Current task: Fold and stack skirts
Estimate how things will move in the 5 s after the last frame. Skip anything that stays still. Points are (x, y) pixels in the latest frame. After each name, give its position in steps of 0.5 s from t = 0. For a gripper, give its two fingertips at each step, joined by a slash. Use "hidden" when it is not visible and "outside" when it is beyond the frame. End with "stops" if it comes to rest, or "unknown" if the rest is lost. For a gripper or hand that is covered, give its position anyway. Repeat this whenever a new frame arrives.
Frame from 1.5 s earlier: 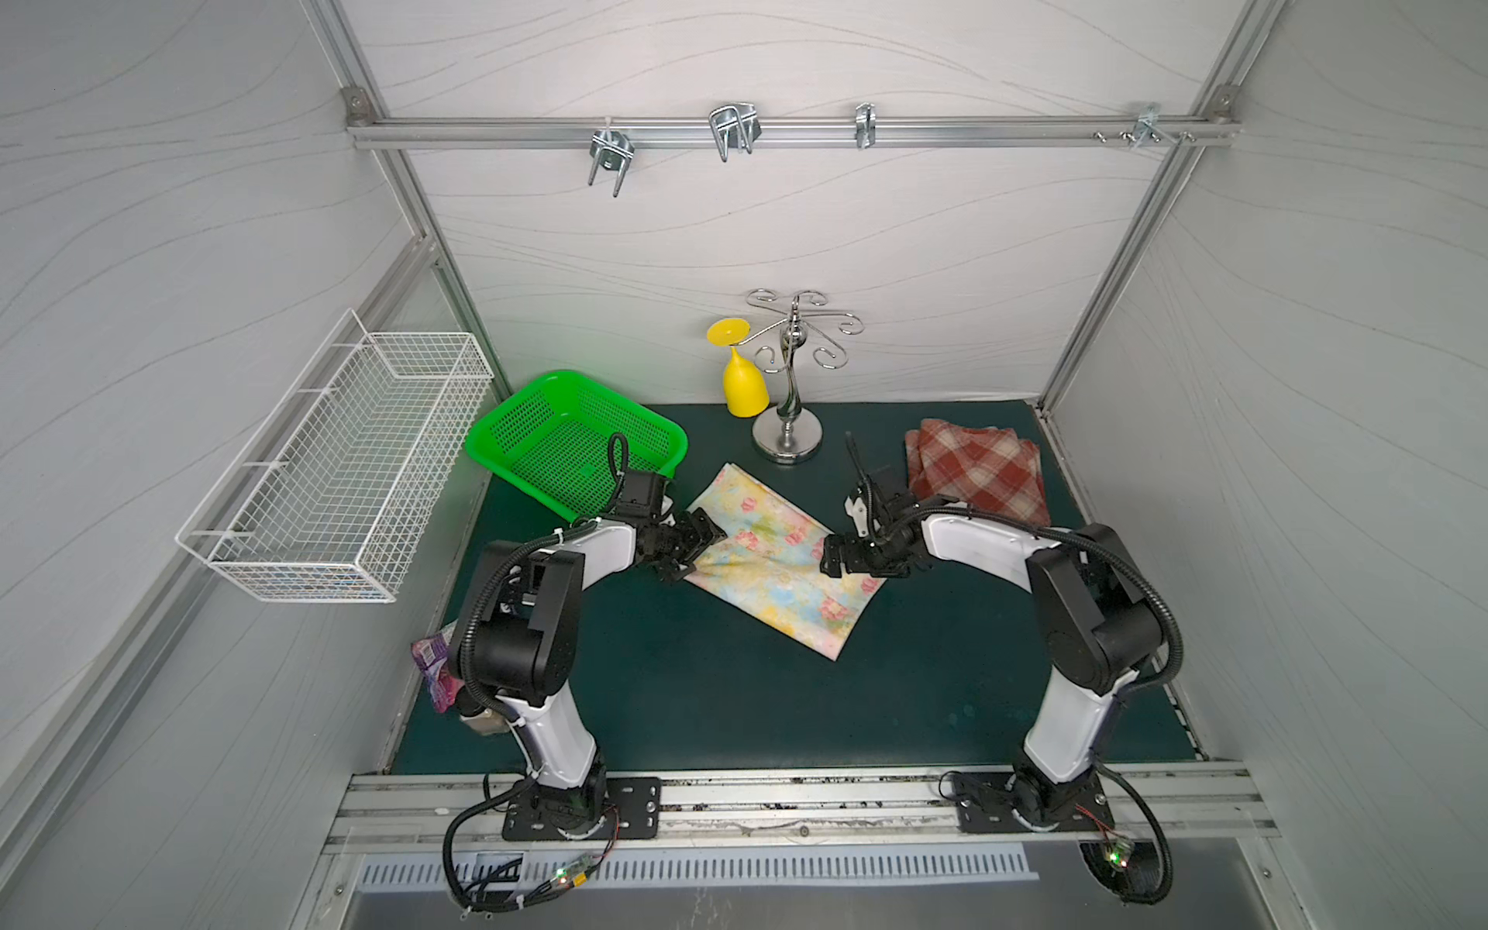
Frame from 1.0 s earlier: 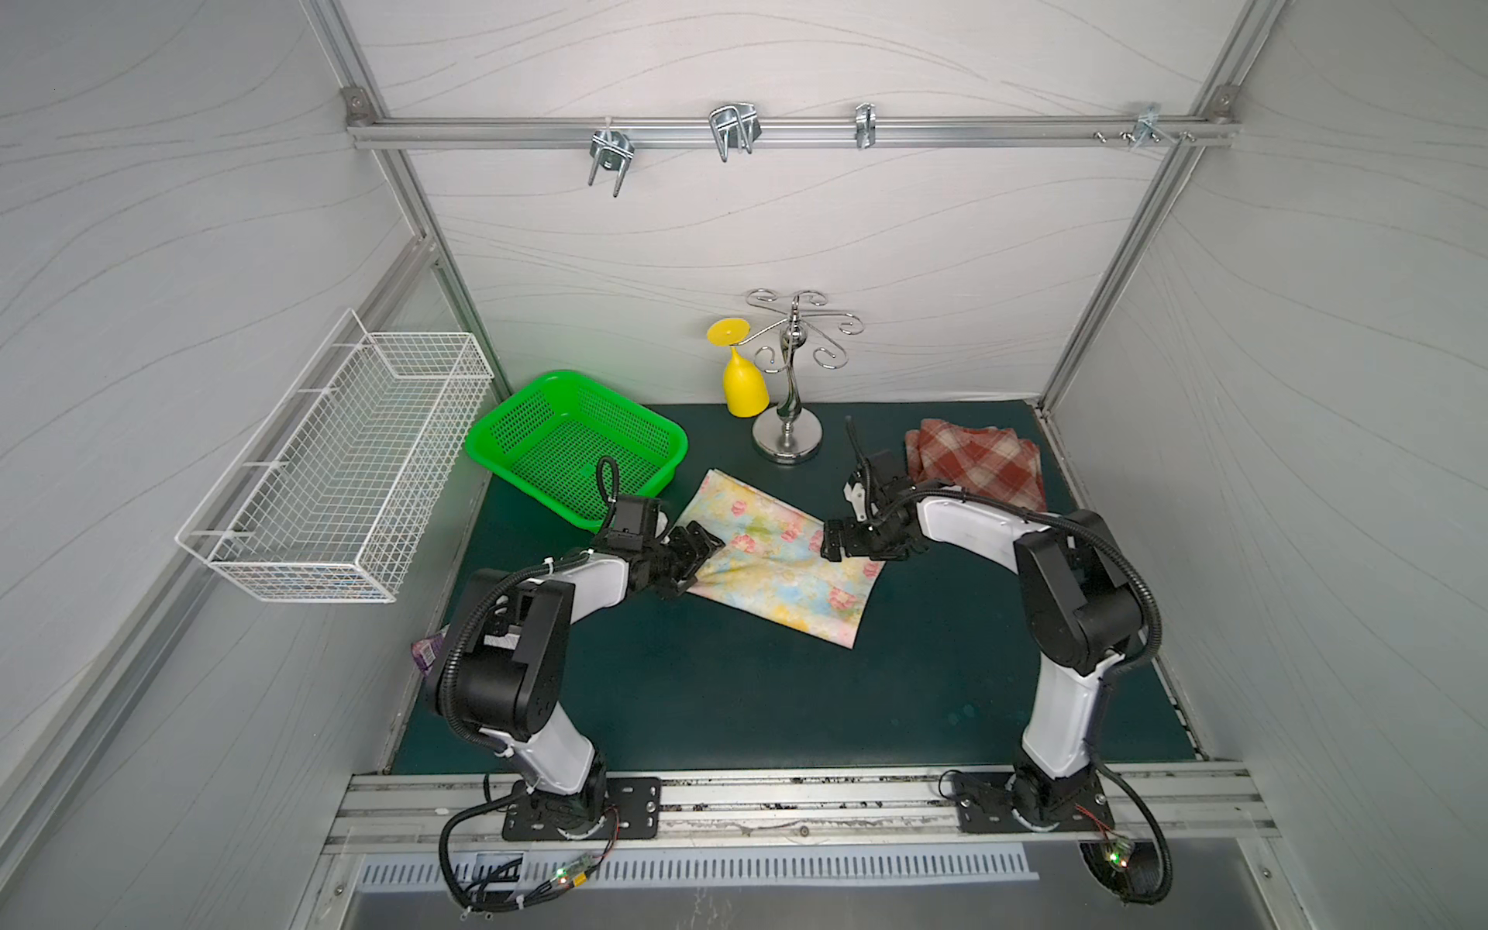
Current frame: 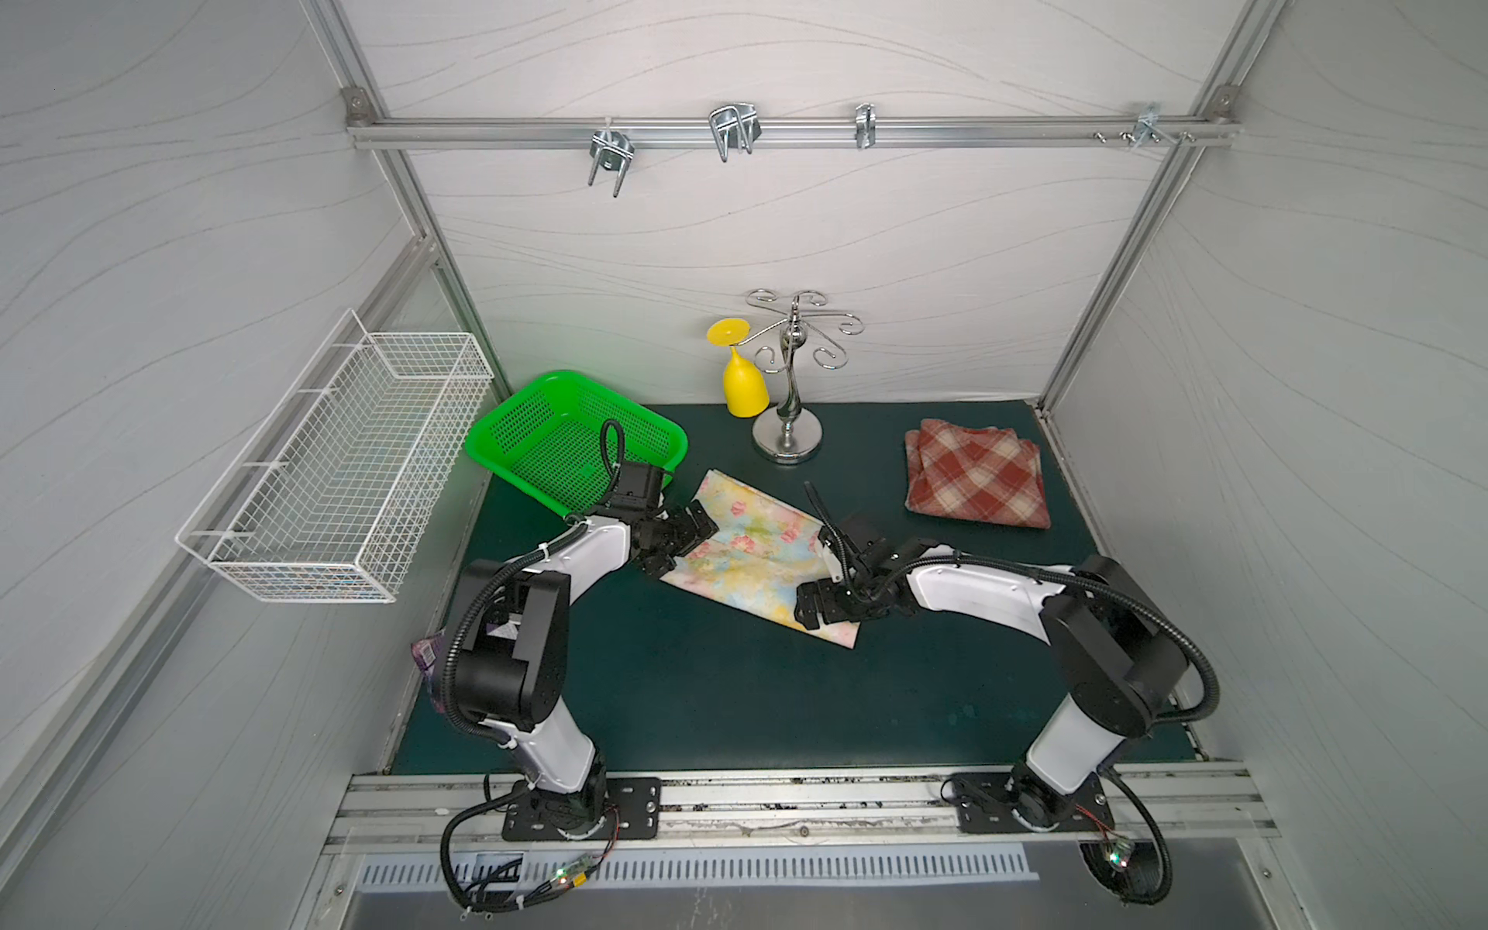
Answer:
pastel floral skirt: (765, 558) (770, 549) (775, 541) (777, 536) (779, 535) (782, 535) (784, 535) (782, 535) (779, 537) (788, 549) (813, 558)
left gripper: (698, 502)/(716, 528) (696, 509)/(715, 532) (694, 516)/(714, 536) (694, 506)/(717, 529) (709, 491)/(732, 516) (721, 483)/(745, 509) (725, 479)/(749, 505) (725, 479)/(749, 505) (725, 481)/(748, 506) (723, 489)/(747, 516) (738, 500)/(759, 526)
right gripper: (797, 623)/(800, 586) (806, 595)/(811, 559) (815, 567)/(823, 532) (827, 560)/(835, 524) (845, 554)/(856, 520) (856, 541)/(872, 509) (860, 530)/(879, 500) (861, 529)/(879, 501) (868, 537)/(881, 508) (885, 558)/(895, 528) (914, 561)/(922, 531)

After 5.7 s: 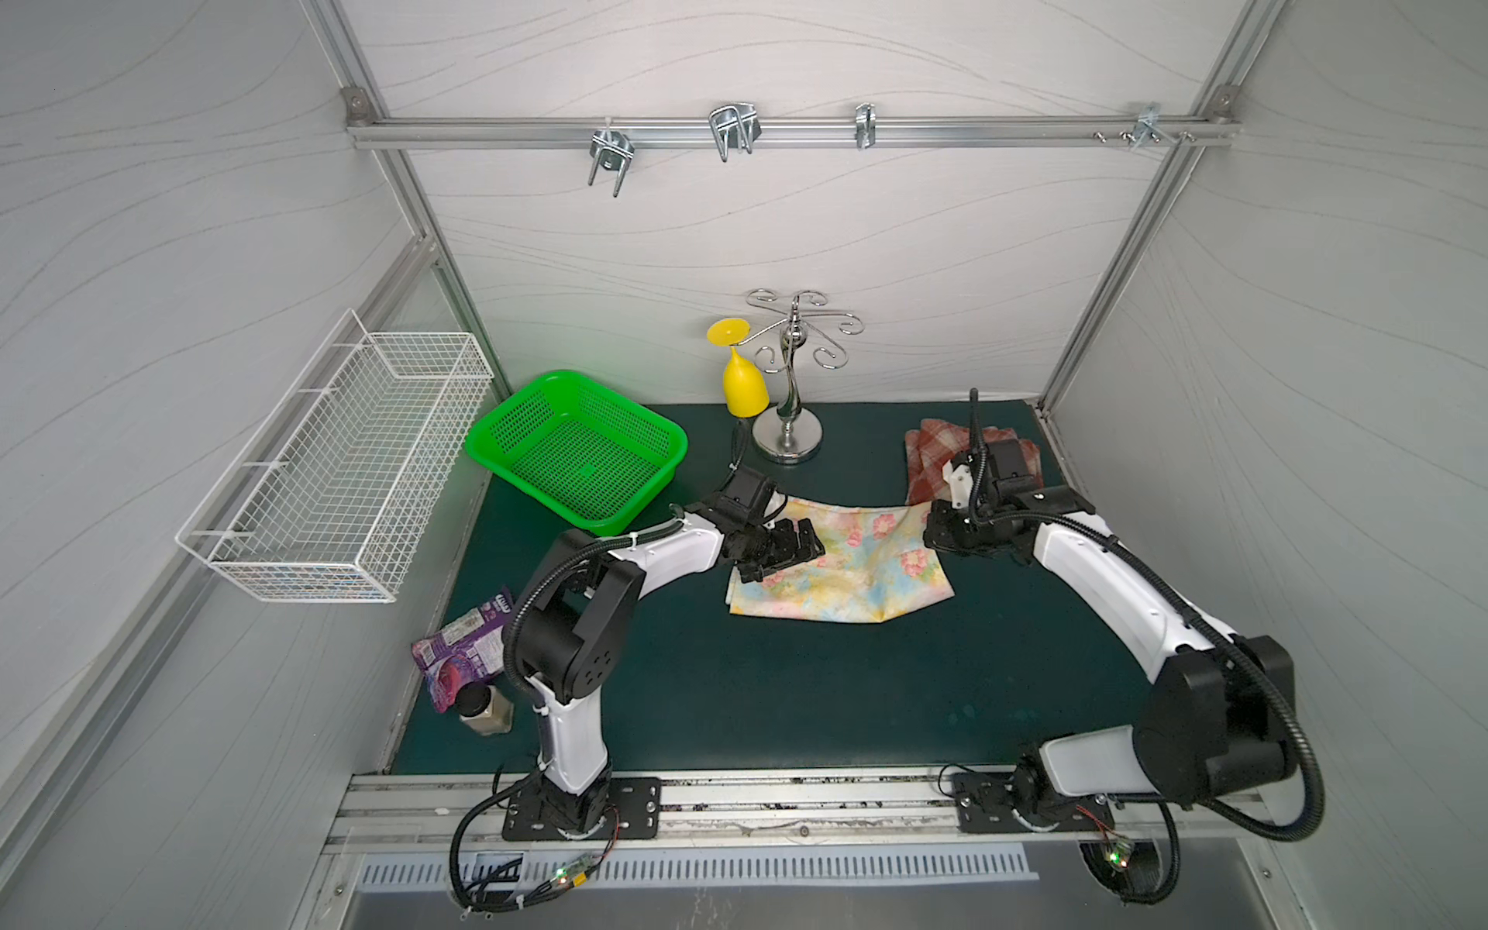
pastel floral skirt: (839, 563) (832, 556) (818, 558) stops
left gripper: (807, 521)/(825, 551) (809, 521)/(828, 551) (808, 522)/(827, 552) (804, 529)/(822, 559) (801, 531)/(820, 560) (798, 532)/(817, 560) (785, 531)/(806, 558) (767, 549)/(787, 574) stops
right gripper: (925, 542)/(932, 511) (889, 521)/(895, 486) (844, 522)/(844, 487) (828, 514)/(830, 481) (821, 514)/(823, 481) (817, 514)/(820, 482) (809, 520)/(813, 488) (787, 533)/(792, 501) (771, 535)/(776, 502) (740, 506)/(753, 477) (772, 494)/(784, 470)

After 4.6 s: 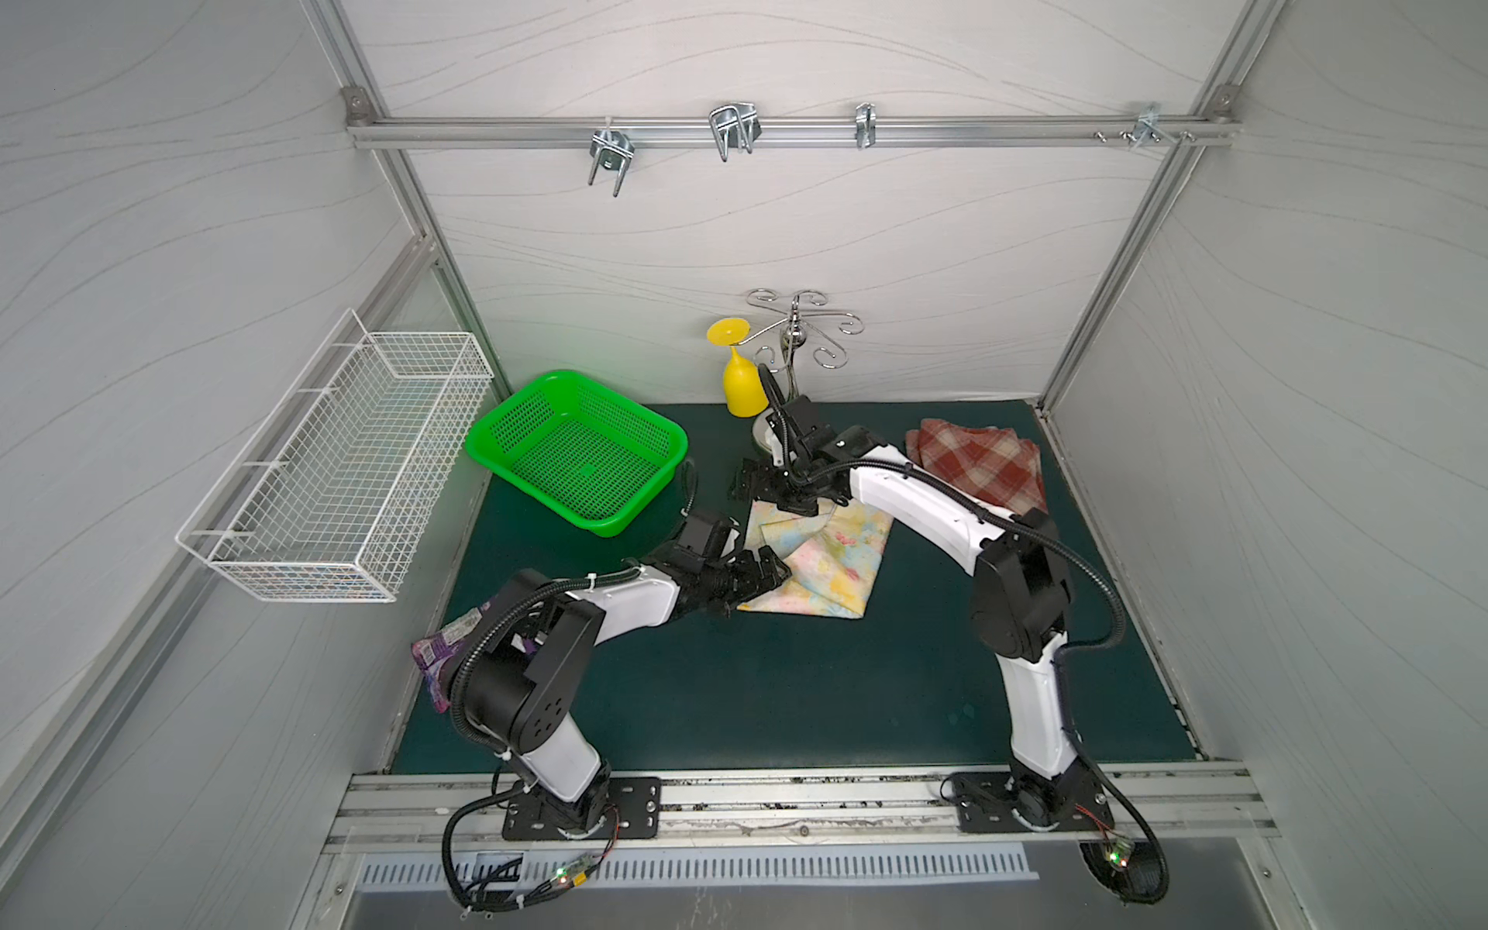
pastel floral skirt: (814, 556) (815, 554) (816, 553) (816, 553) (816, 553) (814, 553) (810, 553) (801, 553) (787, 551) stops
left gripper: (770, 546)/(790, 572) (766, 545)/(787, 572) (763, 545)/(784, 572) (763, 547)/(783, 575) (763, 549)/(781, 577) (763, 550)/(782, 578) (765, 548)/(784, 576) (761, 545)/(782, 573) (755, 550)/(776, 578) (744, 545)/(767, 571) (729, 542)/(752, 566)
right gripper: (730, 495)/(746, 467) (787, 494)/(798, 471) (832, 493)/(839, 474) (833, 495)/(840, 477) (837, 503)/(845, 488) (835, 500)/(845, 489) (827, 489)/(839, 482) (801, 495)/(813, 487) (775, 503)/(787, 492) (745, 514)/(753, 493) (737, 522)/(739, 491)

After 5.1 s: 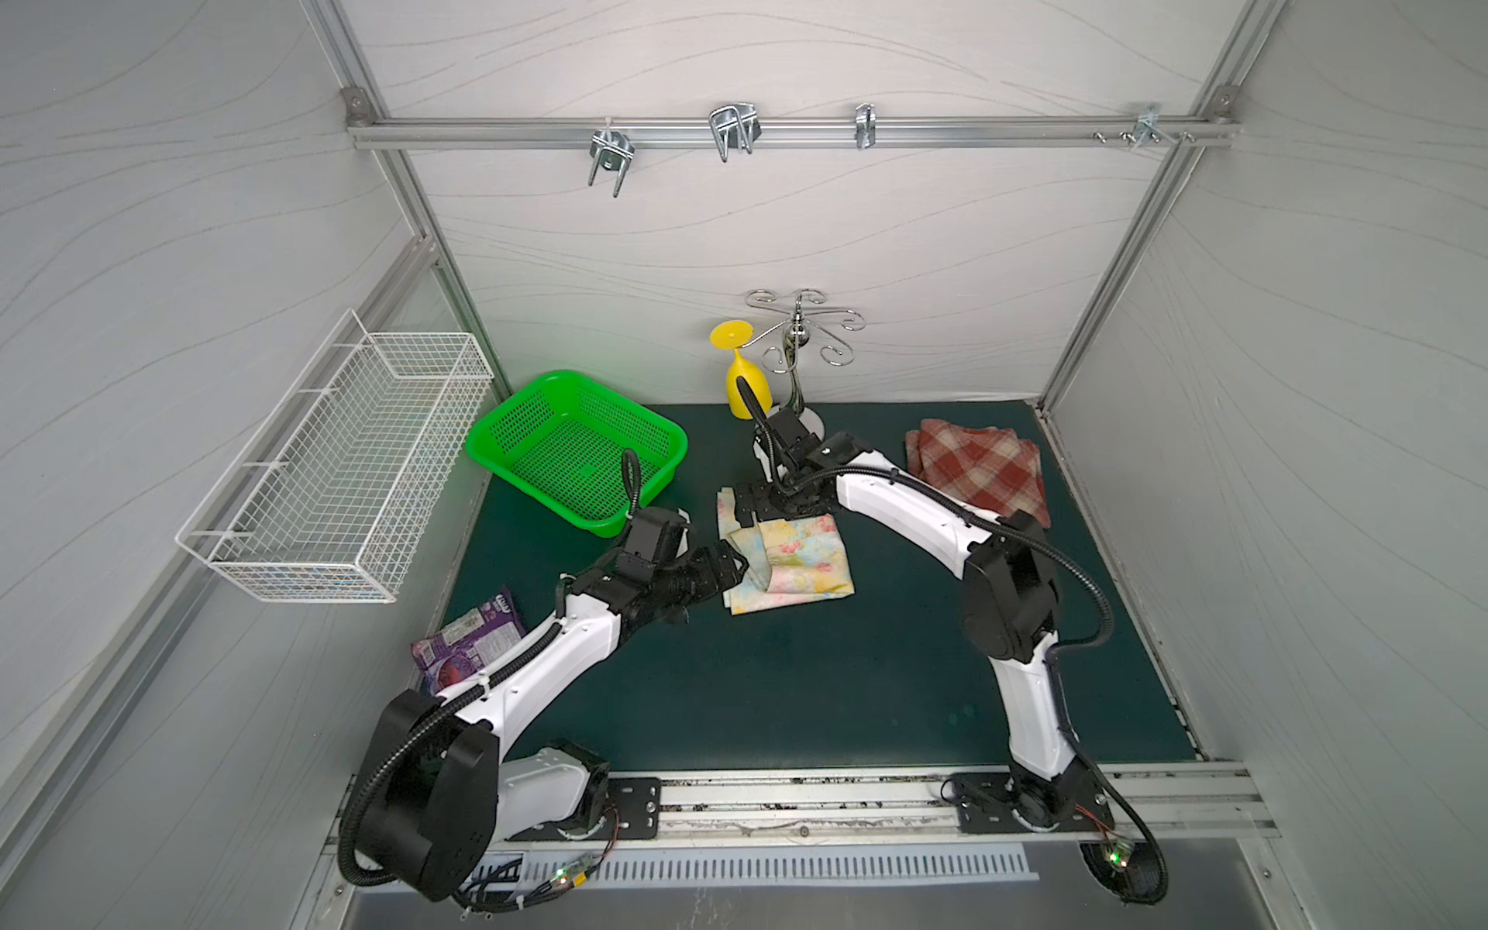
left gripper: (725, 542)/(749, 565) (705, 556)/(726, 577) (700, 560)/(723, 581) (698, 560)/(721, 579) (698, 558)/(721, 579) (690, 556)/(713, 575) (684, 556)/(707, 574) stops
right gripper: (737, 523)/(737, 491) (743, 529)/(735, 497) (744, 532)/(735, 500) (746, 536)/(737, 504) (737, 539)/(728, 506) (725, 554)/(714, 522) (722, 567)/(710, 536) stops

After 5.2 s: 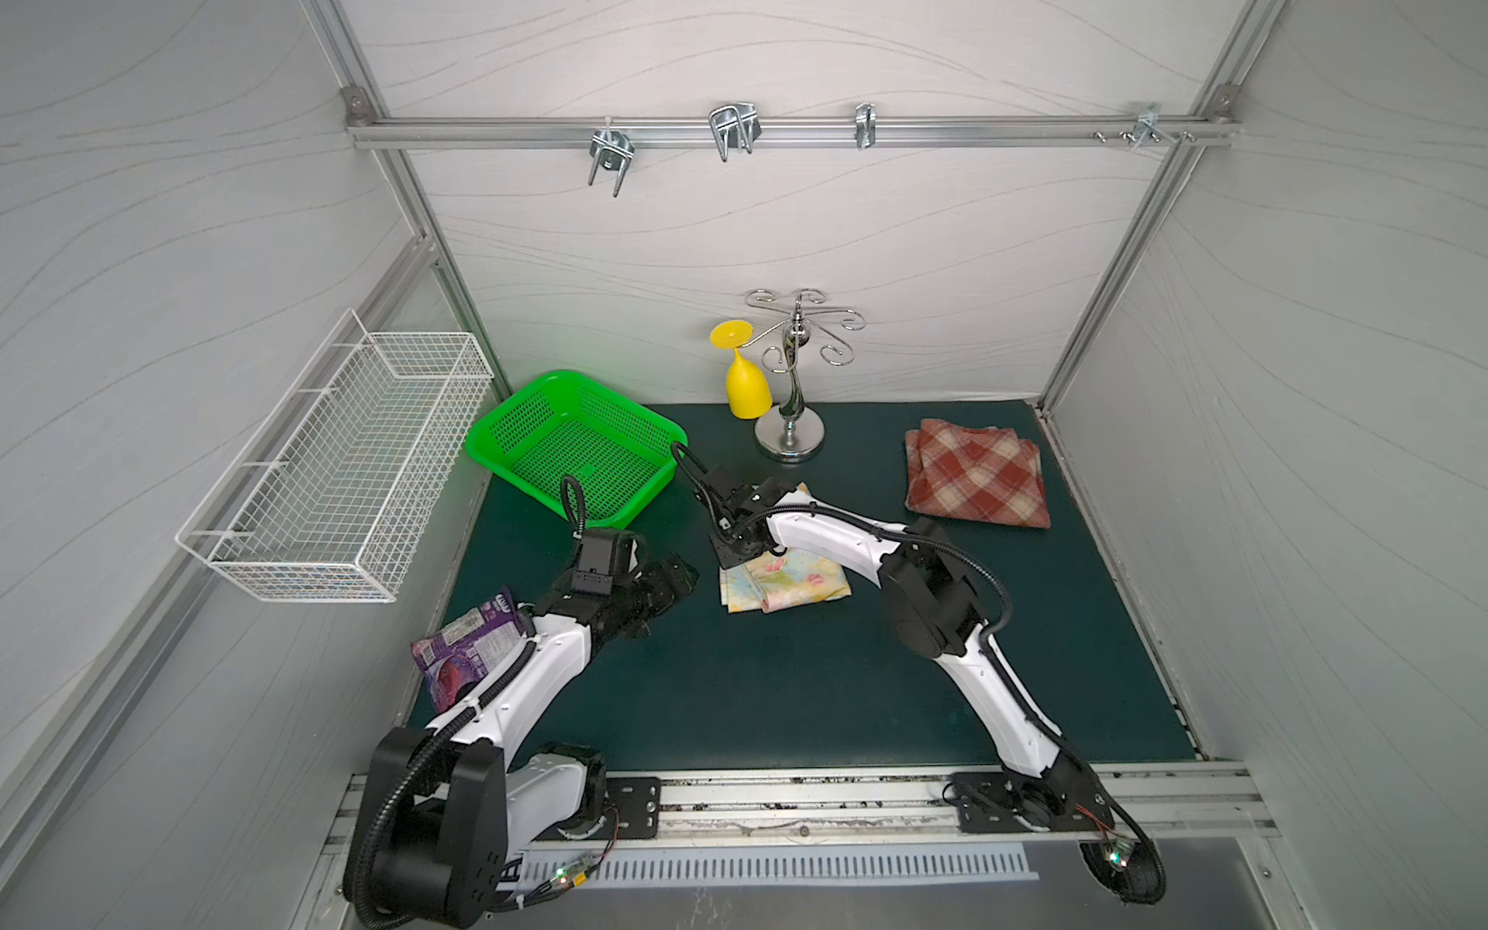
left gripper: (677, 556)/(698, 574) (674, 558)/(698, 577) (676, 562)/(699, 583) (679, 565)/(704, 588) (679, 566)/(704, 586) (684, 538)/(708, 559) (728, 481)/(753, 507) (742, 477)/(767, 502) (745, 472)/(767, 497) (748, 464)/(769, 486) (748, 462)/(769, 484)
right gripper: (721, 567)/(709, 537) (723, 552)/(715, 521) (727, 526)/(722, 492) (723, 525)/(718, 490) (721, 515)/(717, 480) (732, 505)/(731, 471) (793, 516)/(807, 486) (774, 525)/(802, 495) (761, 543)/(788, 512) (747, 570)/(773, 538) (740, 579)/(766, 546)

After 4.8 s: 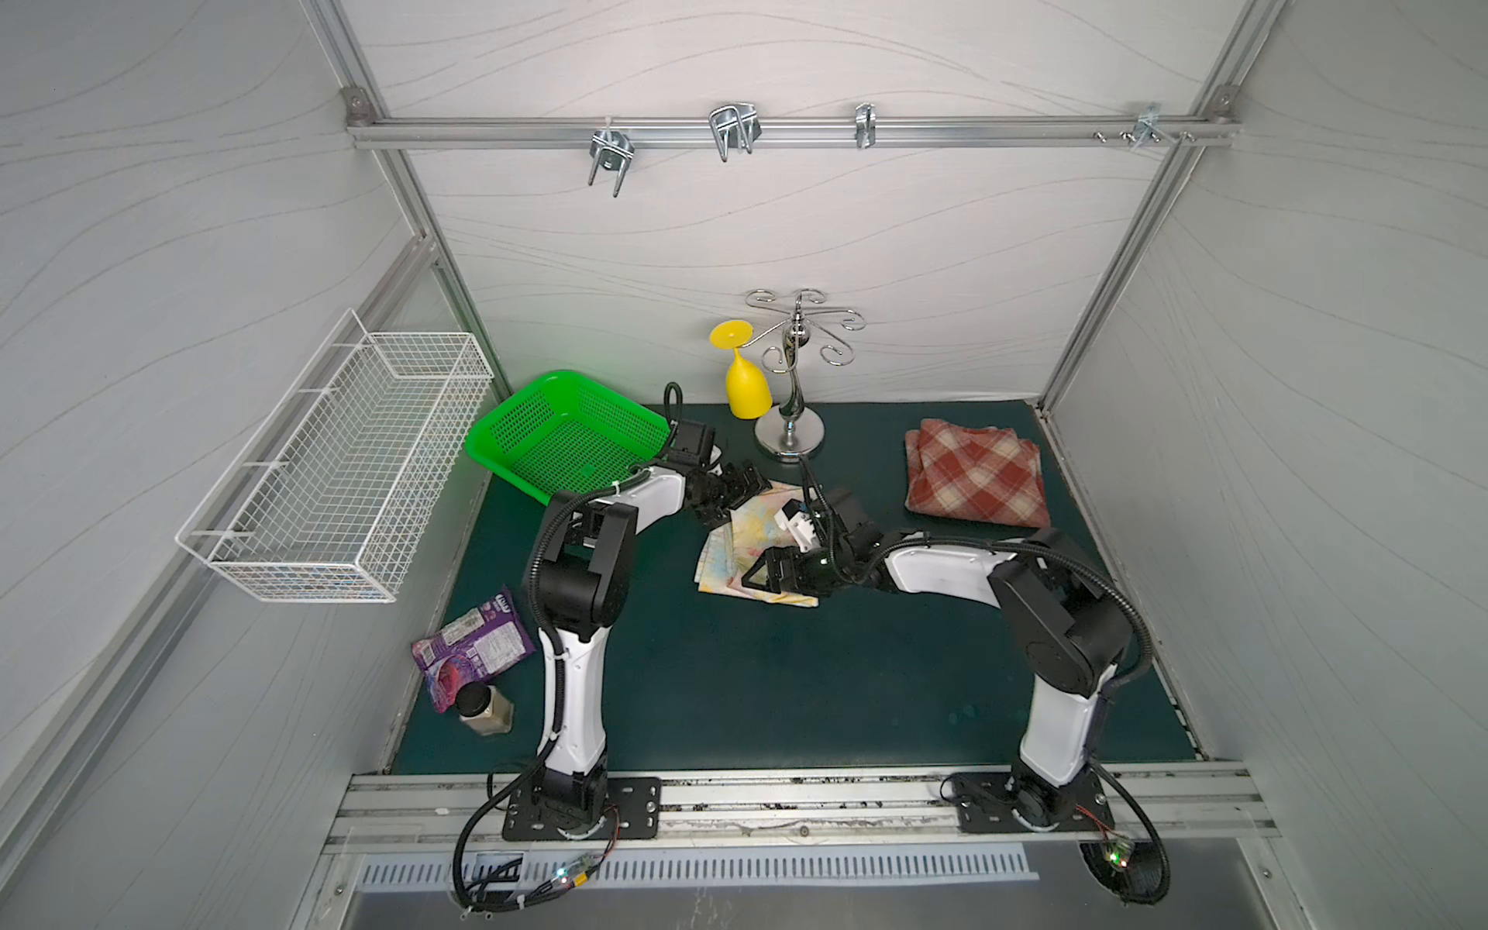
left gripper: (751, 463)/(772, 484) (743, 461)/(764, 484) (734, 475)/(757, 498) (727, 485)/(750, 510) (727, 483)/(749, 509) (728, 479)/(750, 506) (730, 475)/(751, 503) (735, 471)/(754, 498) (739, 468)/(759, 492) (740, 466)/(765, 487) (744, 477)/(773, 498)
right gripper: (742, 581)/(767, 549) (738, 575)/(765, 543) (750, 556)/(778, 525) (757, 558)/(783, 528) (755, 557)/(780, 527) (751, 553)/(777, 523) (747, 549)/(773, 519) (742, 558)/(766, 526) (736, 559)/(759, 527) (760, 536)/(777, 504) (807, 507)/(811, 473)

